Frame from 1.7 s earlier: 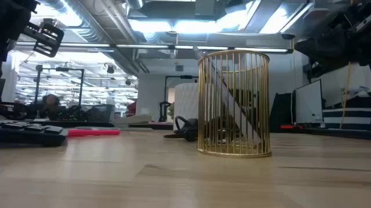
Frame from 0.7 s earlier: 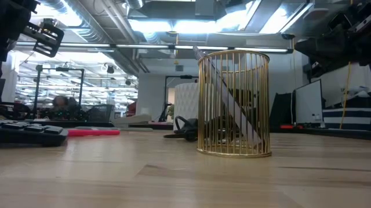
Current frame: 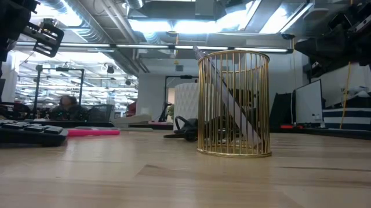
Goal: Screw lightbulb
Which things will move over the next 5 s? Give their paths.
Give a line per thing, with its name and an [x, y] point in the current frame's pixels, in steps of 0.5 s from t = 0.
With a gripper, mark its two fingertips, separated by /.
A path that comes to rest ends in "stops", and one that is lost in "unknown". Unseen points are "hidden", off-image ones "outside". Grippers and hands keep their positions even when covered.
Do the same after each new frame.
robot's right gripper: [300, 43]/[300, 43] [300, 42]/[300, 43] [301, 30]/[300, 31] [307, 22]/[307, 23] [304, 32]/[303, 32] [297, 40]/[297, 40] [297, 40]/[297, 40] [296, 41]/[296, 41] [296, 41]/[296, 41] [296, 41]/[296, 41] [299, 41]/[299, 41]

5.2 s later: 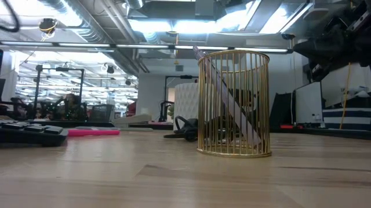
white light bulb: hidden hidden hidden [2, 107] [45, 114] stops
robot's left gripper: outside outside outside outside [85, 108]/[85, 108] [94, 65]/[94, 65] [29, 63]/[30, 63] [30, 85]/[38, 86] [37, 93]/[50, 96] [38, 99]/[51, 105] [34, 105]/[45, 113]

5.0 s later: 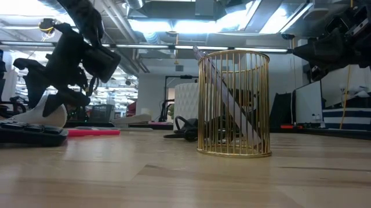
white light bulb: [43, 114] [44, 114] [57, 116] [69, 116] [81, 116] [101, 116] [123, 107] [150, 67] [175, 49] [201, 36] [221, 42]
robot's left gripper: [34, 105]/[45, 113] [33, 108]/[45, 116] [39, 125]/[52, 130] [45, 125]/[55, 130] [70, 125]/[79, 128] [90, 127]/[100, 128] [116, 117]/[125, 116] [149, 85]/[157, 79] [187, 54]/[193, 45] [212, 58]/[217, 50] [238, 61]/[245, 56]
robot's right gripper: [298, 49]/[298, 50] [301, 48]/[300, 49] [301, 48]/[300, 48] [301, 46]/[300, 47] [301, 44]/[300, 45] [300, 44]/[300, 45] [300, 44]/[300, 44] [298, 46]/[298, 47] [293, 45]/[293, 45] [289, 36]/[289, 36] [277, 41]/[276, 42]

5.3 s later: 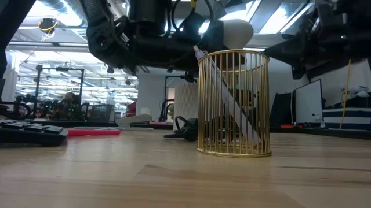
white light bulb: [232, 45] [229, 64] [227, 61] [229, 51] [233, 52] [232, 61] [233, 58] [236, 50] [236, 49] [237, 49] [236, 57]
white textured vase: [195, 107] [198, 109] [202, 109] stops
robot's left gripper: [238, 67]/[246, 63] [230, 80]/[237, 79] [224, 85]/[230, 83] [238, 67]/[244, 63] [237, 71]/[243, 68] [237, 77]/[243, 73] [236, 76]/[242, 72] [243, 65]/[250, 60] [243, 66]/[250, 59] [243, 66]/[250, 60] [240, 75]/[246, 71]
robot's right gripper: [266, 47]/[266, 47] [258, 54]/[258, 55] [258, 54]/[258, 54] [259, 51]/[259, 51] [258, 35]/[258, 36] [258, 33]/[258, 34] [259, 25]/[259, 26] [259, 24]/[259, 24] [259, 24]/[259, 24] [260, 22]/[260, 23] [262, 25]/[262, 25]

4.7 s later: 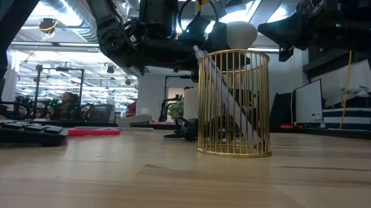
white light bulb: [237, 50] [235, 62] [233, 74] [234, 75] [235, 73] [233, 76] stops
robot's left gripper: [243, 66]/[250, 61] [240, 76]/[246, 72] [240, 85]/[247, 81] [241, 90]/[248, 87] [241, 91]/[248, 88] [238, 100]/[245, 98] stops
robot's right gripper: [261, 21]/[261, 21] [262, 31]/[262, 31] [259, 34]/[259, 34] [260, 29]/[259, 29] [260, 26]/[259, 26] [230, 28]/[230, 28] [219, 33]/[219, 33] [226, 43]/[225, 43] [231, 37]/[231, 38] [229, 39]/[229, 39] [232, 47]/[232, 47]

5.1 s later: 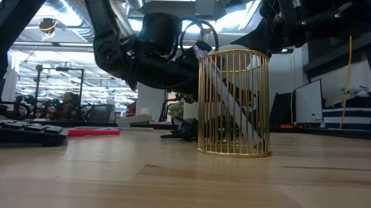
robot's left gripper: [235, 99]/[242, 97] [235, 99]/[242, 96] [235, 97]/[242, 97] [231, 101]/[241, 100] [231, 95]/[241, 94] [222, 91]/[230, 89] [212, 91]/[219, 89] [204, 85]/[211, 81] [212, 65]/[217, 60] [217, 55]/[220, 53] [216, 53]/[216, 53]

